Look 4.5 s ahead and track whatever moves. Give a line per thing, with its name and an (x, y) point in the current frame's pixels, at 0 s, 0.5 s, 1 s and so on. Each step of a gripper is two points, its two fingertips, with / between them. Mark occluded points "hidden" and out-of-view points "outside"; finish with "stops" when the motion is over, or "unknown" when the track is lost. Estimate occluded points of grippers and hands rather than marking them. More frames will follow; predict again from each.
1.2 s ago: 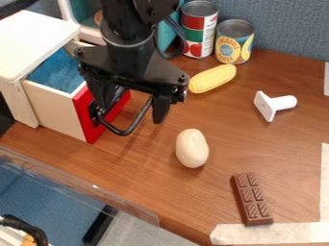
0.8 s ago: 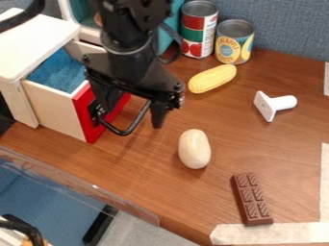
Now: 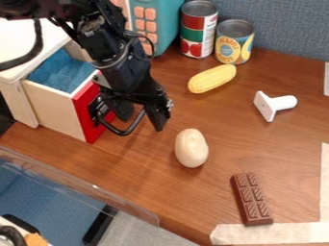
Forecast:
wooden drawer with red front: (75, 88) (75, 88) (75, 88) (72, 87) (63, 84) (48, 79) (32, 73) stops
beige toy potato: (191, 148) (192, 148) (196, 145) (193, 150) (190, 162) (190, 164) (186, 164) stops
black robot gripper: (125, 121)/(159, 130) (142, 125)/(177, 131) (160, 127)/(196, 132) (157, 121)/(191, 126) (143, 119)/(176, 125) (126, 113)/(158, 119) (107, 104)/(139, 108) (102, 103)/(134, 107) (95, 107)/(131, 113) (113, 106)/(152, 118)

